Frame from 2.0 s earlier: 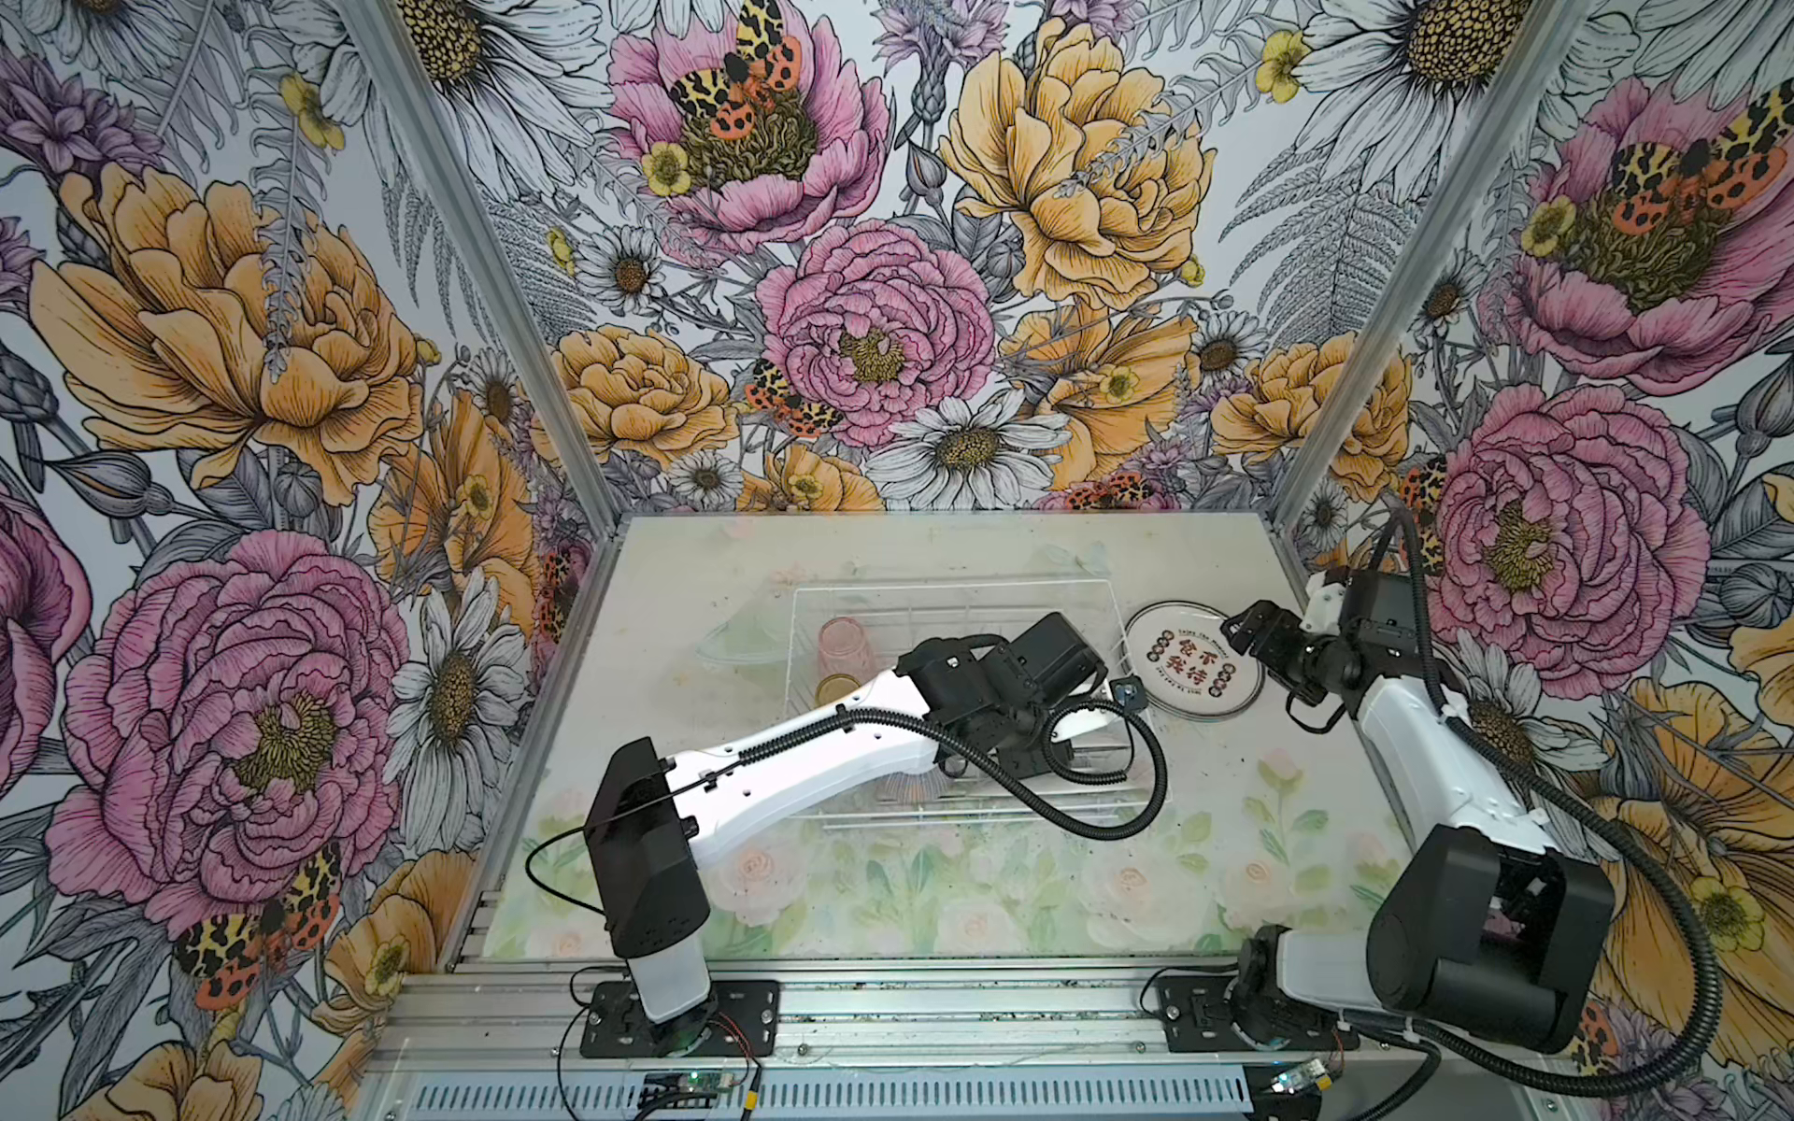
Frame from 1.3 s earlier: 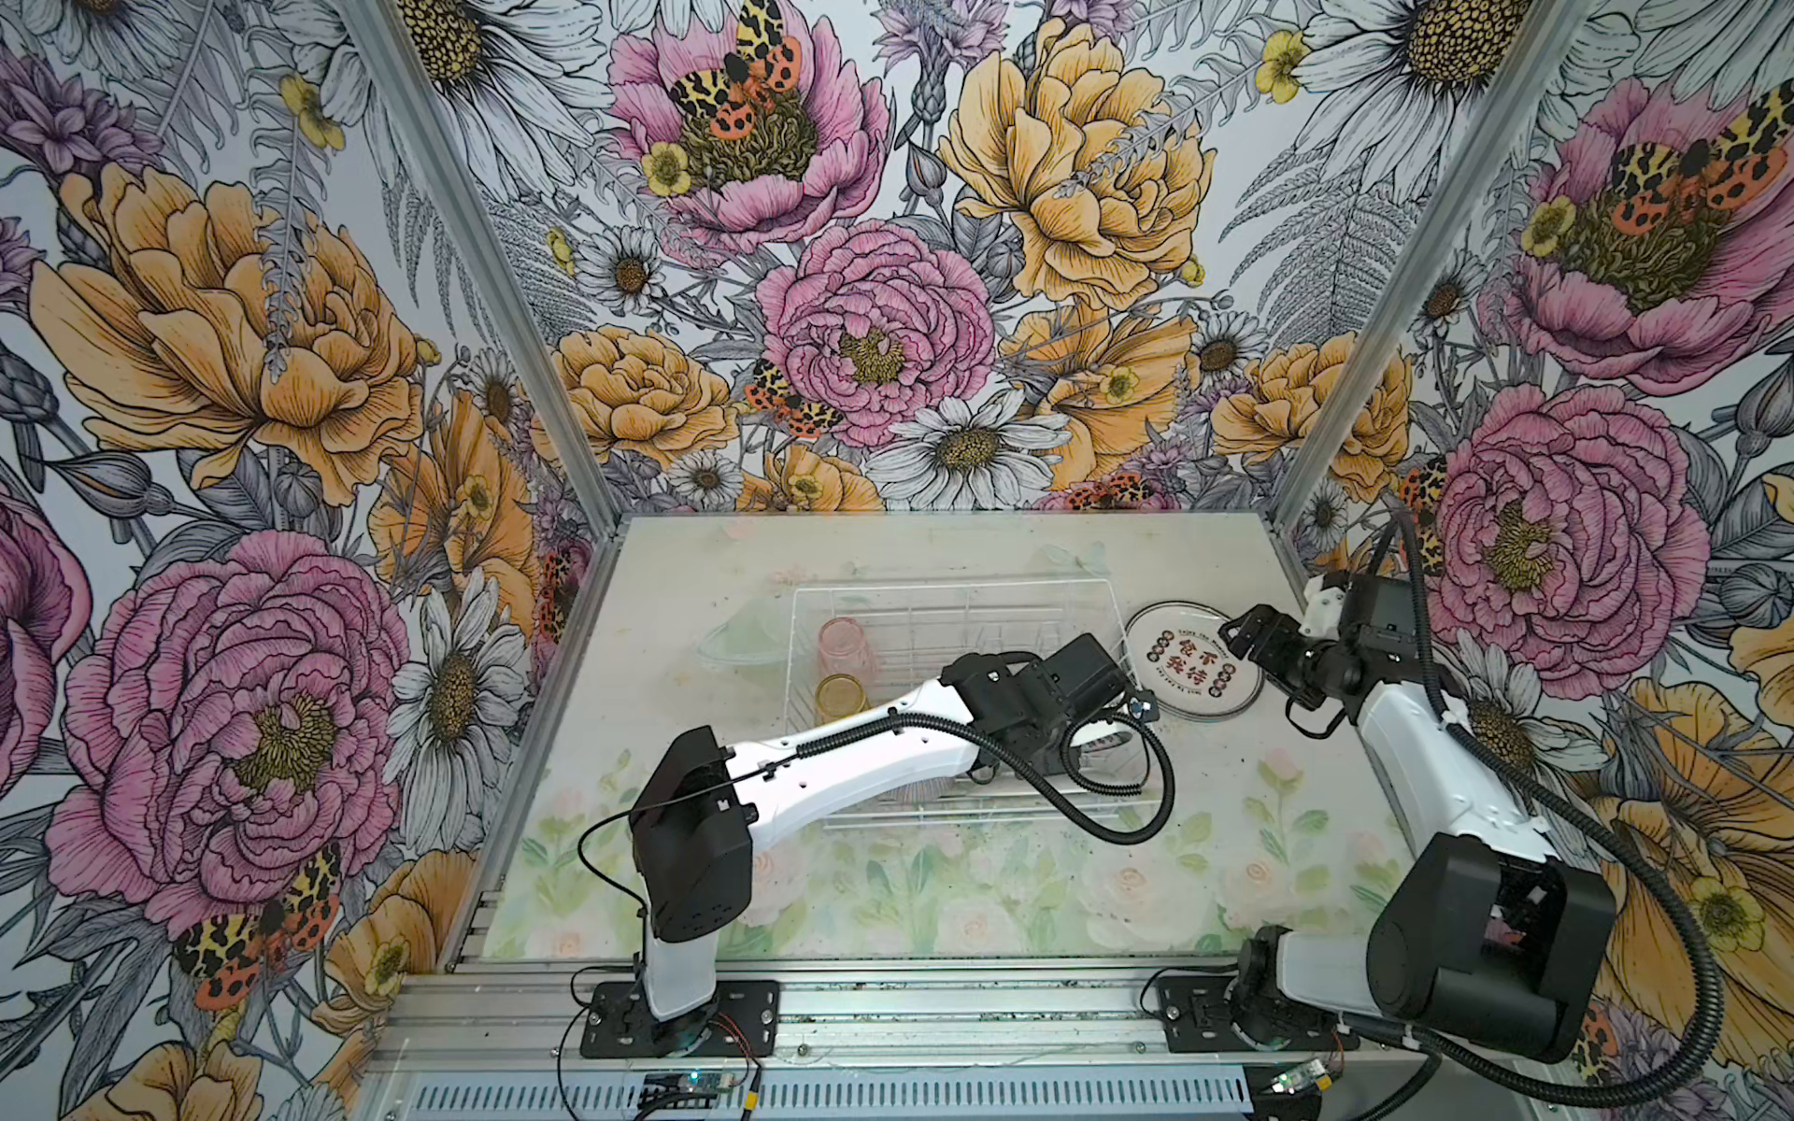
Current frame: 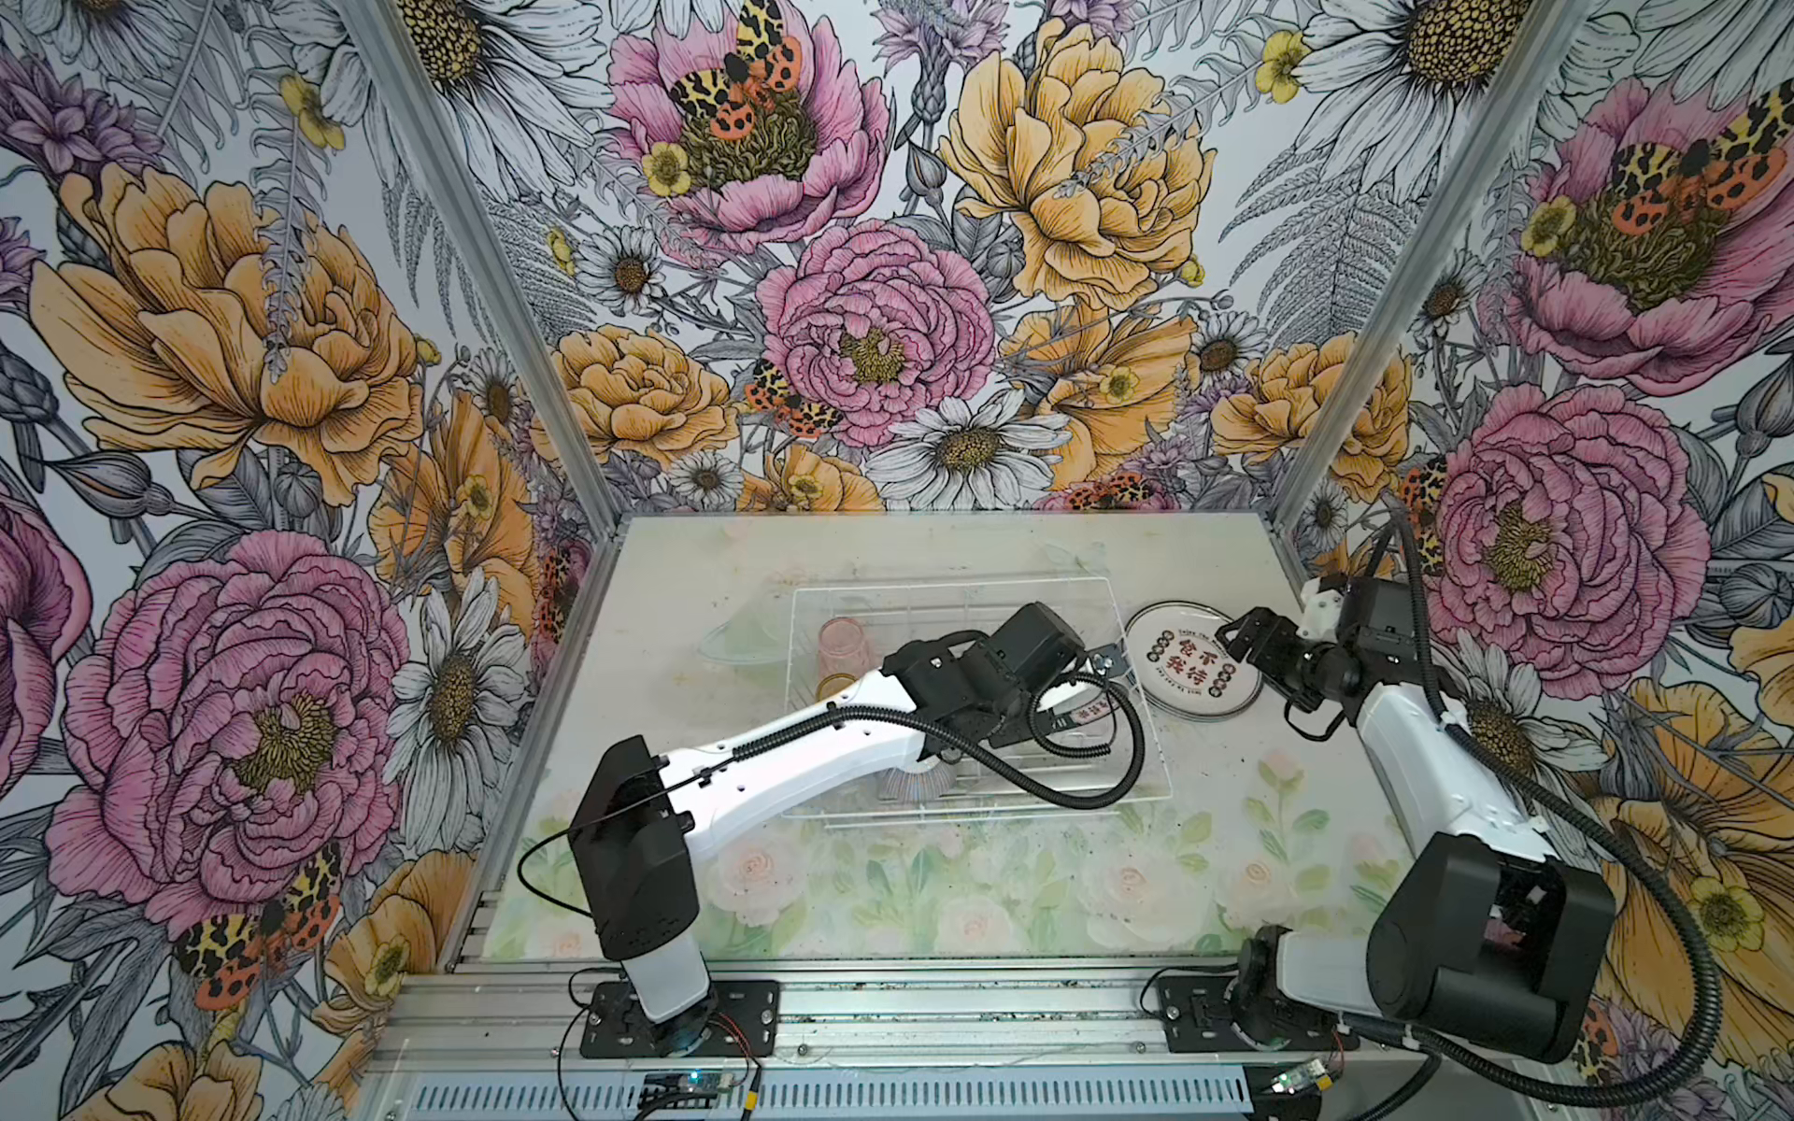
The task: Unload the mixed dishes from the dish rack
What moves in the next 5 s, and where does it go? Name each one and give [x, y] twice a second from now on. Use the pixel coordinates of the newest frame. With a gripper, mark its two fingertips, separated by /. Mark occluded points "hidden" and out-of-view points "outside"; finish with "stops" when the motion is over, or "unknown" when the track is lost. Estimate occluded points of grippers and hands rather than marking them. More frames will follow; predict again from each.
green-rimmed plate: [1040, 706] [1006, 600] [1015, 504] [1071, 507] [1107, 521] [1120, 520] [1194, 541] [1226, 586] [1218, 633] [1211, 659] [1211, 667]
robot's left gripper: [1026, 677]/[1028, 682] [975, 578]/[979, 582] [967, 509]/[970, 510] [1025, 518]/[1027, 518] [1063, 528]/[1064, 528] [1065, 534]/[1076, 533] [1016, 555]/[1036, 561] [949, 559]/[971, 566] [928, 553]/[953, 563] stops
robot's right gripper: [1220, 633]/[1263, 667] [1214, 620]/[1255, 649] [1161, 580]/[1185, 589] [1142, 554]/[1153, 562] [1143, 550]/[1148, 555] [1148, 545]/[1149, 547] [1242, 555]/[1244, 558] [1251, 629]/[1254, 633] [1238, 667]/[1240, 671] [1233, 682]/[1235, 686] [1227, 683]/[1241, 706]

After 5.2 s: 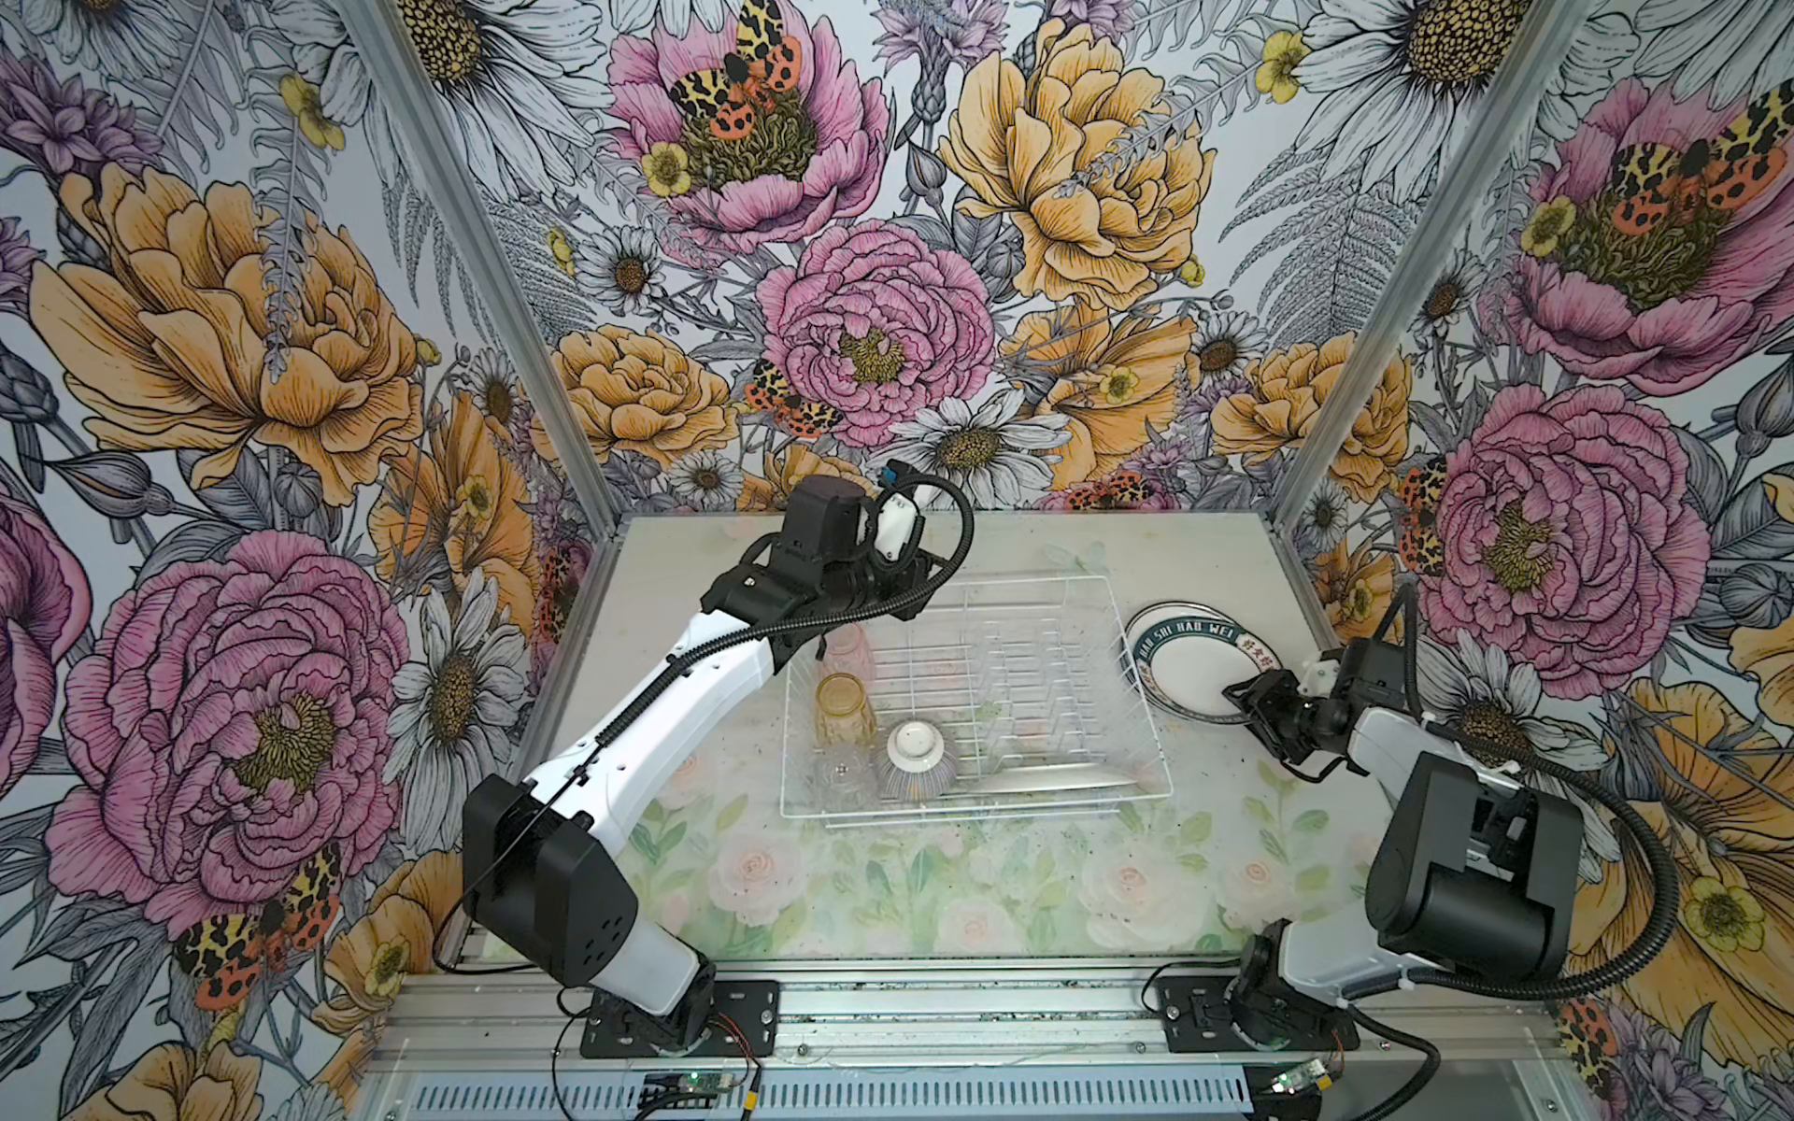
robot's left gripper: [925, 559]/[949, 569] [926, 562]/[950, 573] [927, 566]/[951, 577] [928, 569]/[951, 579] [927, 574]/[951, 585] [940, 593]/[963, 607] [956, 617]/[978, 634] [957, 618]/[978, 636] [957, 619]/[978, 637] [997, 660]/[1014, 685] [1059, 756]/[1067, 796]
robot's right gripper: [1225, 691]/[1243, 718] [1234, 688]/[1263, 722] [1227, 681]/[1261, 715] [1214, 673]/[1250, 706] [1208, 669]/[1247, 704] [1202, 664]/[1243, 698] [1198, 654]/[1248, 694] [1203, 661]/[1258, 703] [1195, 646]/[1253, 683] [1224, 646]/[1282, 688] [1226, 615]/[1287, 655]

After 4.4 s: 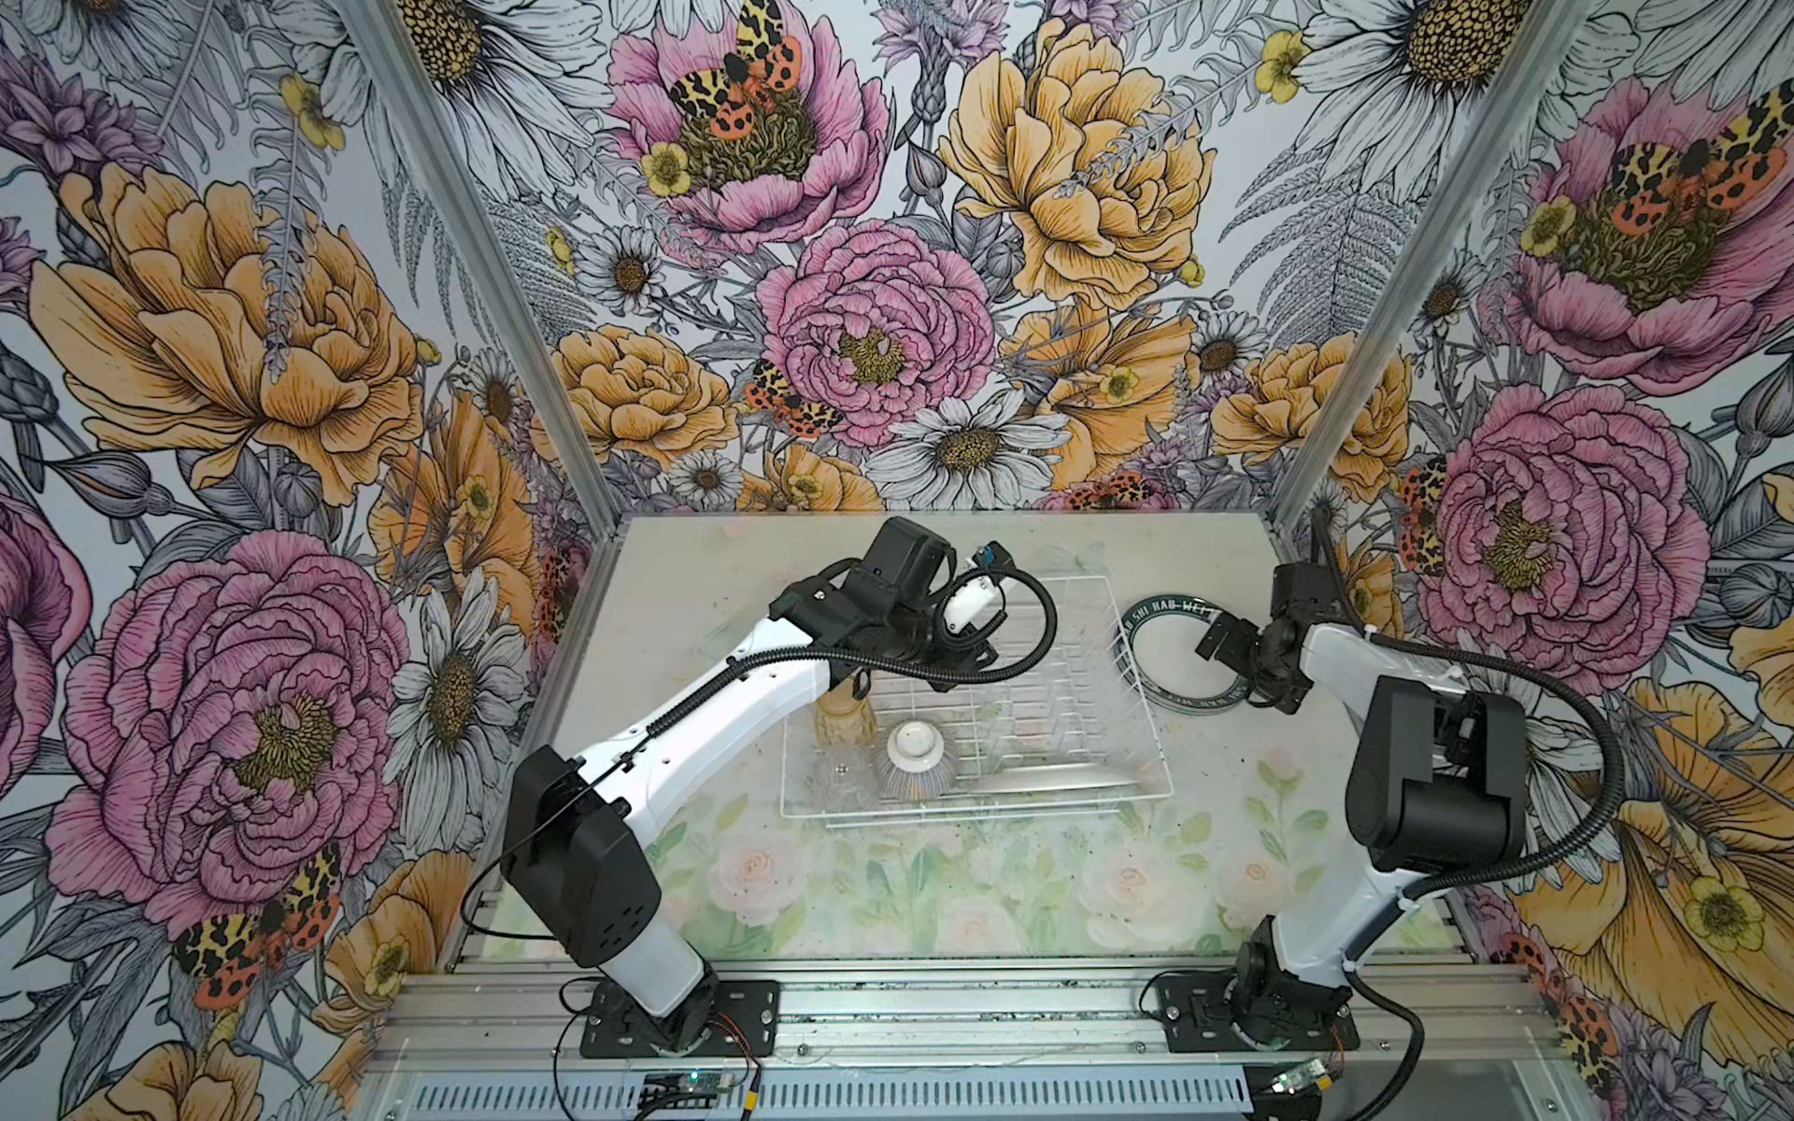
white plate with black motif: [1057, 776] hidden hidden [1057, 776] [1057, 776] [1055, 766] [1040, 703] [1029, 617] [1029, 546] [1055, 531] [1088, 533]
robot's left gripper: [976, 638]/[995, 660] [1051, 738]/[1061, 776] [1068, 780]/[1074, 820] [1052, 748]/[1058, 777] [1041, 742]/[1042, 749] [1039, 739]/[1040, 744] [1017, 665]/[1020, 670] [961, 581]/[965, 584] [978, 548]/[981, 549] [1002, 538]/[1005, 538] [1041, 542]/[1043, 542]
robot's right gripper: [1208, 649]/[1266, 689] [1233, 615]/[1294, 655] [1220, 620]/[1280, 659] [1218, 630]/[1278, 669] [1217, 633]/[1277, 672] [1216, 634]/[1277, 672] [1214, 634]/[1274, 671] [1200, 628]/[1253, 656] [1152, 601]/[1186, 610] [1129, 578]/[1147, 583] [1109, 564]/[1120, 569]

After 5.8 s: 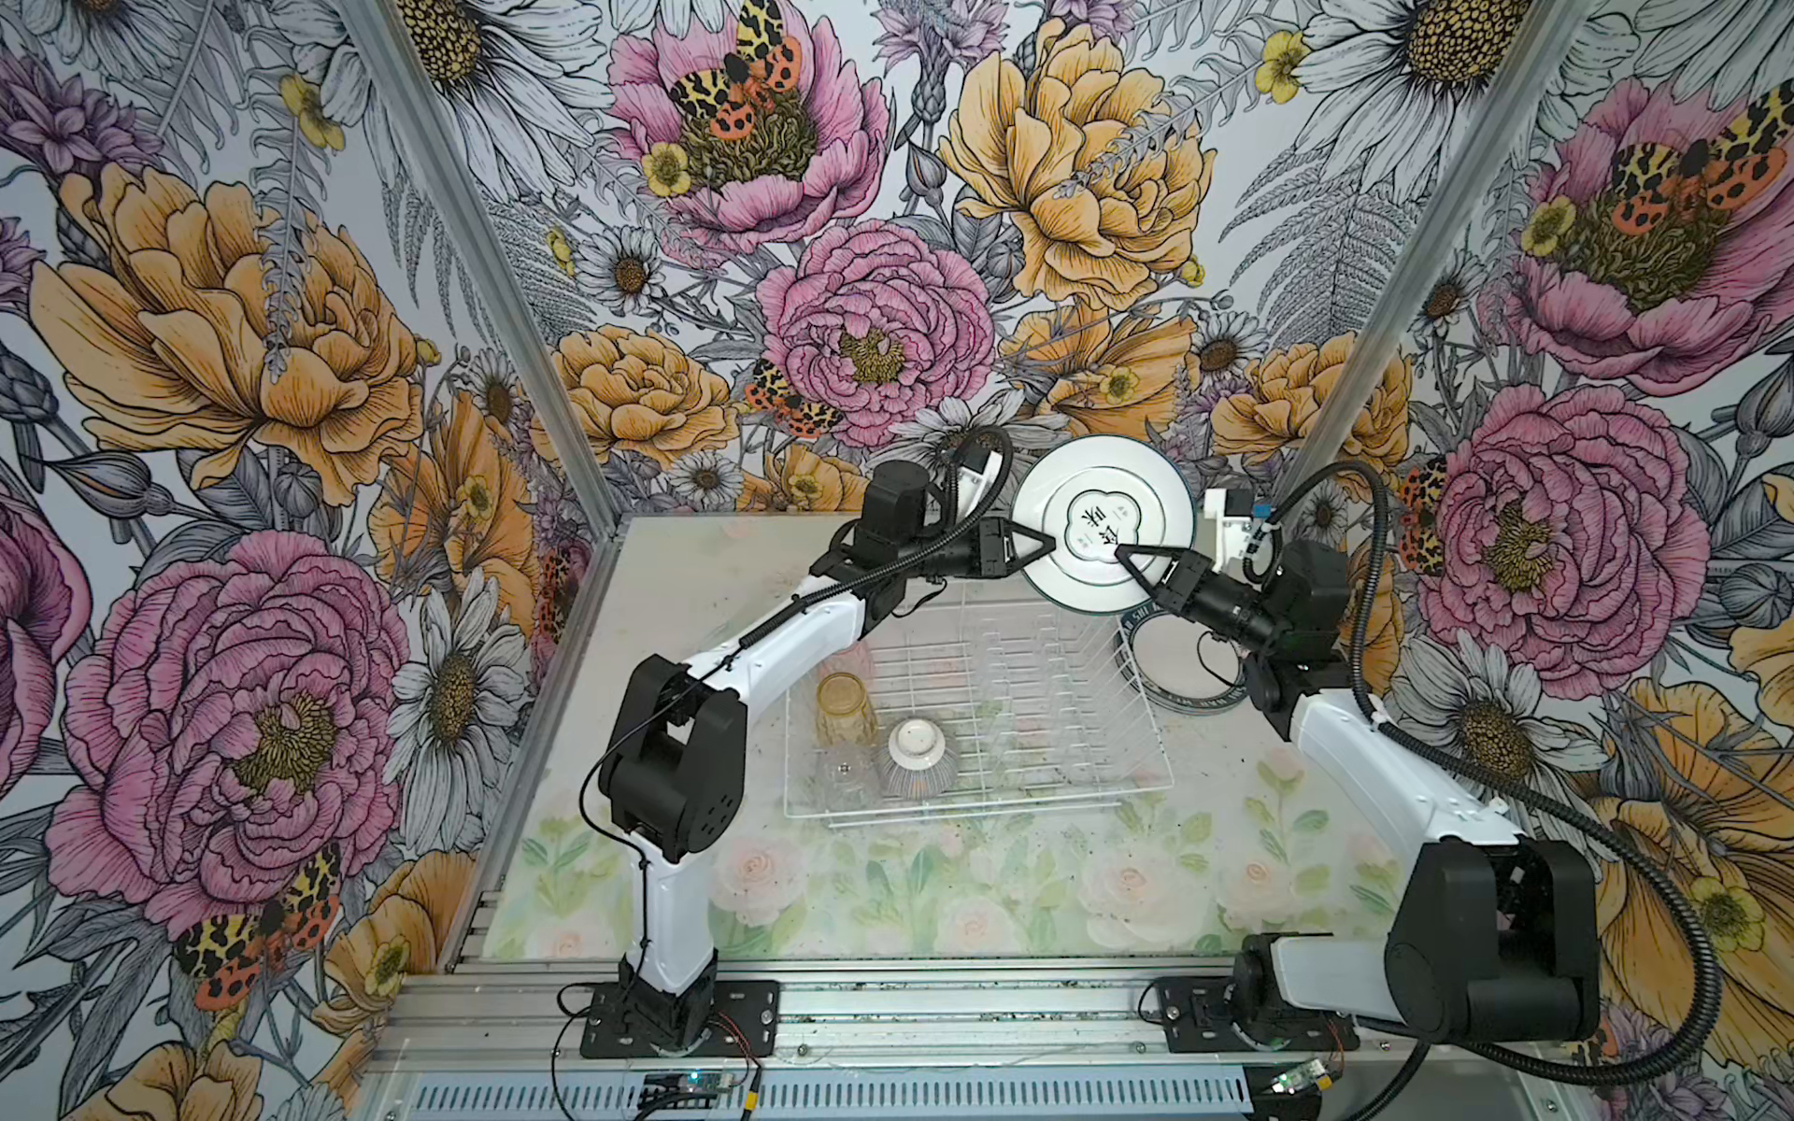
white plate with black motif: [1102, 524] [1179, 565] [1256, 605] [1243, 621] [1229, 636] [1221, 648] [1216, 654] [1211, 661] [1191, 650] stops
robot's left gripper: [1046, 545]/[1056, 545] [954, 552]/[971, 556] [908, 560]/[928, 565] [903, 563]/[923, 568] [903, 563]/[923, 568] [904, 563]/[923, 569] [903, 565]/[923, 570] [901, 567]/[921, 573] [895, 571]/[915, 576] [891, 582]/[911, 588] [910, 681]/[932, 694]
robot's right gripper: [1123, 547]/[1125, 549] [1271, 583]/[1274, 588] [1265, 631]/[1268, 636] [1256, 644]/[1259, 650] [1237, 659]/[1239, 665] [1227, 672]/[1230, 677] [1222, 675]/[1228, 687] [1224, 689]/[1242, 713] [1222, 682]/[1259, 714] [1217, 670]/[1260, 702] [1239, 634]/[1290, 662]

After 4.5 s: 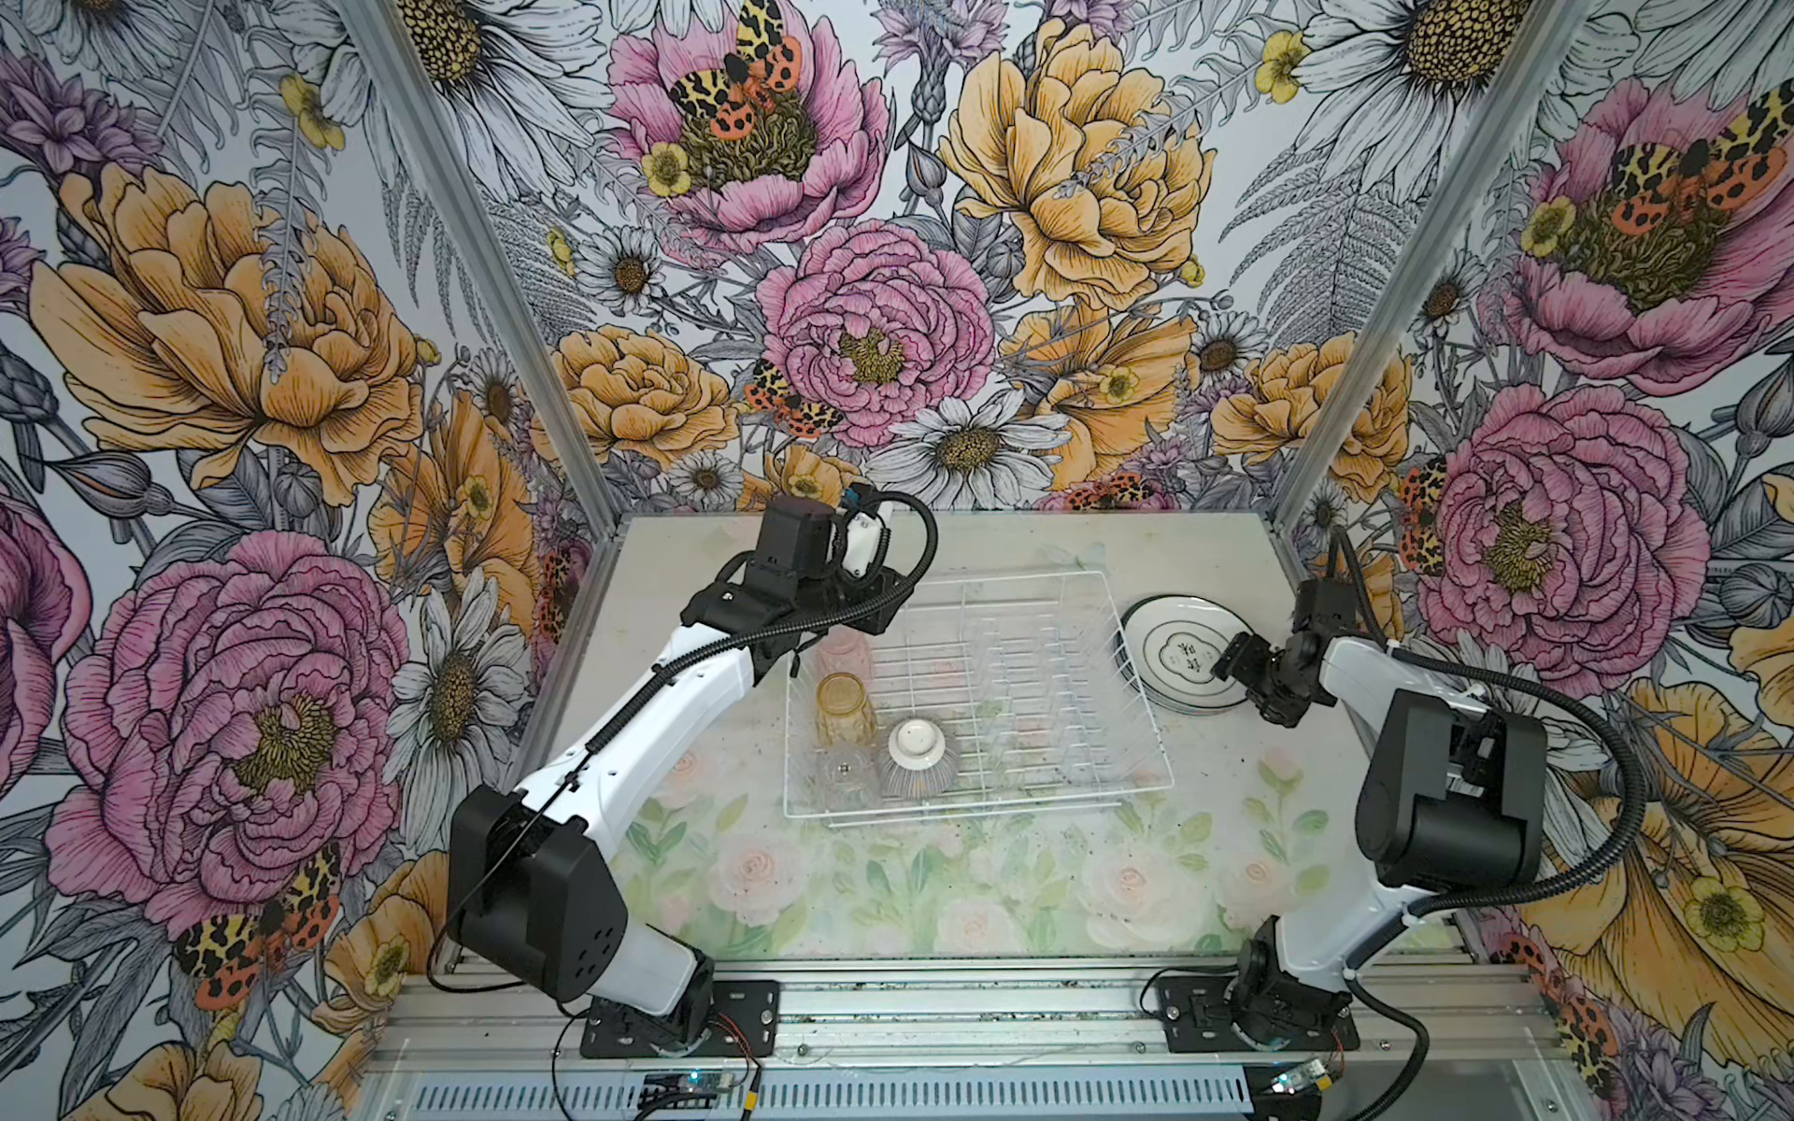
robot's left gripper: [891, 582]/[911, 588] [910, 681]/[932, 694] [835, 630]/[873, 636] [792, 634]/[811, 633] [795, 667]/[796, 666] [785, 678]/[800, 676] [786, 685]/[796, 684] [791, 680]/[793, 680] [794, 664]/[795, 664] [784, 658]/[804, 656] [804, 638]/[871, 648]
robot's right gripper: [1217, 670]/[1260, 702] [1239, 634]/[1290, 662] [1144, 621]/[1195, 637] [1117, 635]/[1167, 646] [1110, 645]/[1155, 656] [1105, 652]/[1151, 662] [1102, 658]/[1145, 668] [1115, 663]/[1129, 666] [1120, 668]/[1128, 669] [1101, 664]/[1141, 673] [1111, 622]/[1156, 632]

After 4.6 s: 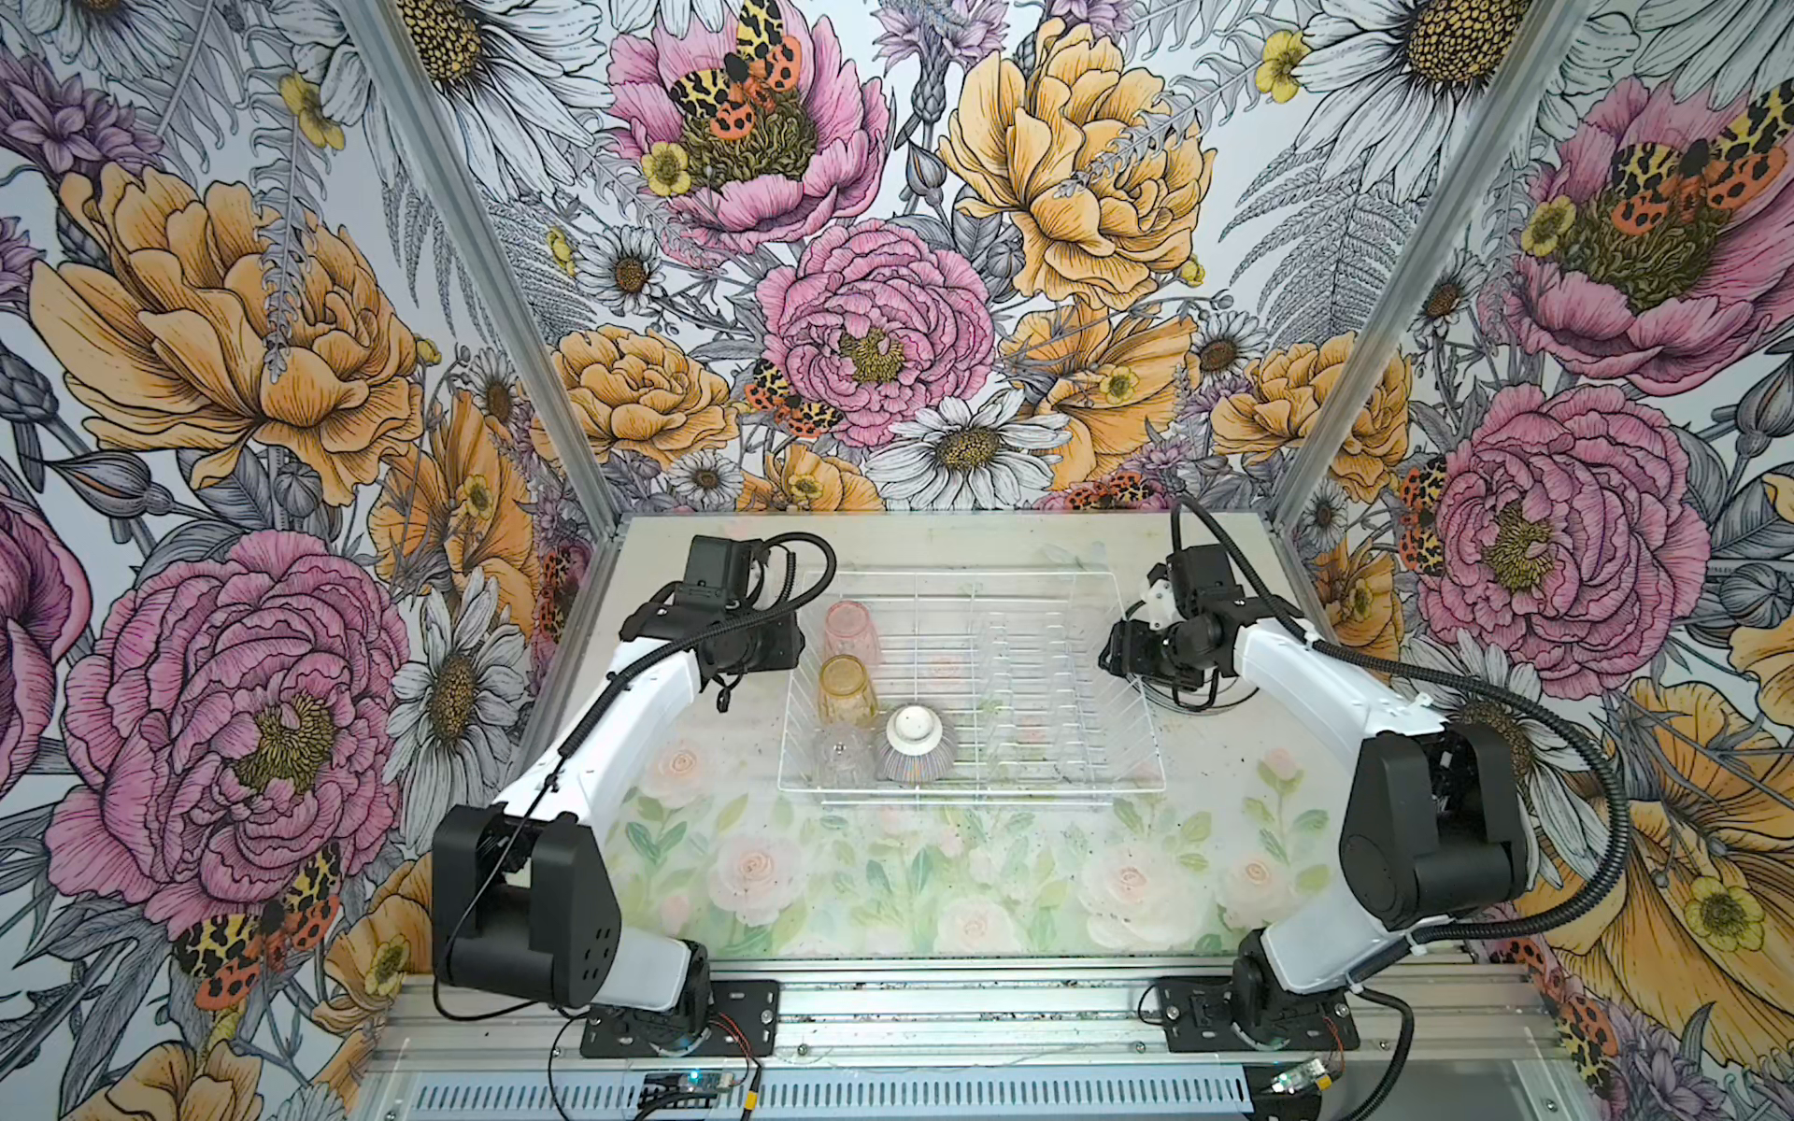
pink translucent cup: [849, 631] [849, 631] [849, 631] [849, 631] [849, 631] [849, 631] [849, 631] [850, 631] [857, 627] [872, 617] [899, 597]
robot's left gripper: [780, 646]/[805, 644] [802, 637]/[870, 647] [821, 599]/[887, 609] [822, 599]/[879, 611] [819, 617]/[874, 627] [823, 631]/[876, 642] [830, 627]/[877, 637] [831, 627]/[877, 637] [842, 629]/[888, 640] [844, 610]/[890, 616] [872, 582]/[911, 578]
robot's right gripper: [1101, 662]/[1144, 671] [1111, 622]/[1156, 633] [1111, 622]/[1156, 633] [1115, 622]/[1160, 632] [1113, 625]/[1158, 636] [1114, 626]/[1159, 637] [1115, 627]/[1159, 638] [1114, 628]/[1159, 639] [1110, 615]/[1154, 626] [1083, 616]/[1120, 626] [1054, 613]/[1072, 619]

